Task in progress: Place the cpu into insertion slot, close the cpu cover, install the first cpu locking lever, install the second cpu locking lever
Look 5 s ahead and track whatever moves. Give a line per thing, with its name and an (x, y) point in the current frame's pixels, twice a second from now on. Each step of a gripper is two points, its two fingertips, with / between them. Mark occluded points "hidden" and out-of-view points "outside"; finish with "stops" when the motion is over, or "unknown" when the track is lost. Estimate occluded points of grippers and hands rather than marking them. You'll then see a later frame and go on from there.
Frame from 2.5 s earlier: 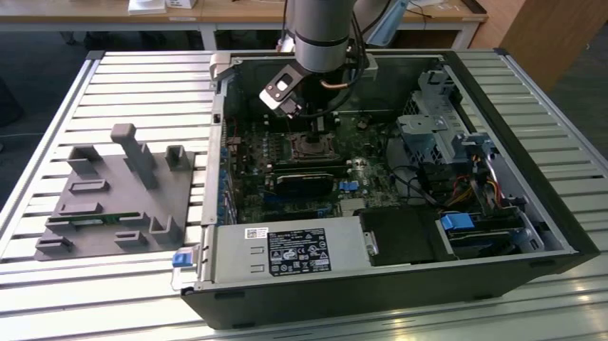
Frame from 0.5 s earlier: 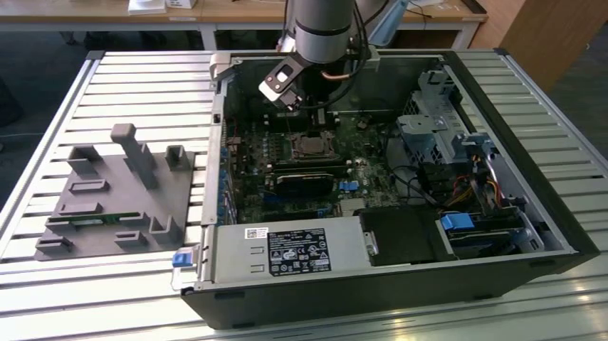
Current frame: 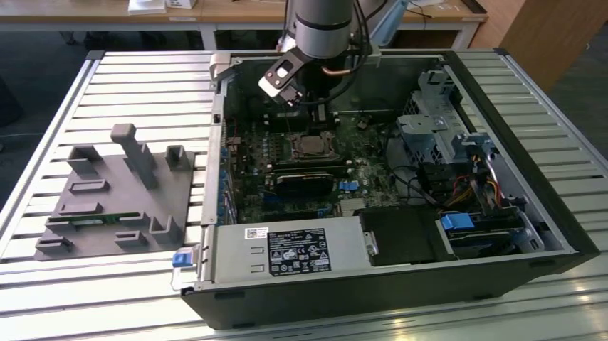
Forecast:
gripper: (318, 150)/(317, 150) (318, 147)/(318, 147) (318, 145)/(318, 144) (318, 142)/(318, 141) (318, 138)/(318, 138) (318, 134)/(318, 134) stops

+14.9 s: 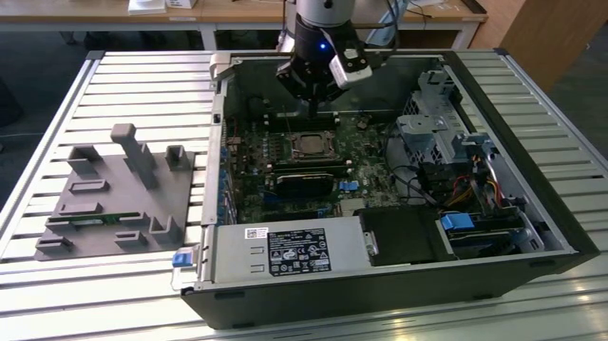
gripper: (315, 134)/(314, 134) (315, 134)/(314, 134) (315, 134)/(314, 134) (315, 134)/(314, 134) (314, 134)/(313, 134) (309, 135)/(308, 135) (306, 137)/(306, 137) (304, 137)/(304, 137) (304, 137)/(304, 137) (302, 137)/(302, 137) (293, 139)/(293, 139)

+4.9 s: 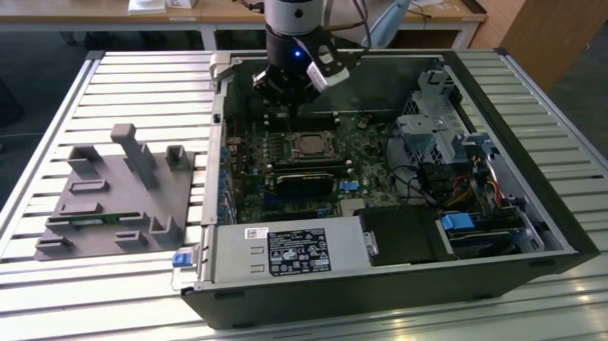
gripper: (295, 138)/(294, 138) (292, 139)/(292, 139) (291, 139)/(291, 139) (289, 140)/(289, 140) (288, 140)/(287, 140) (284, 140)/(284, 140) (282, 140)/(282, 140) (282, 137)/(281, 138) (281, 136)/(281, 136) stops

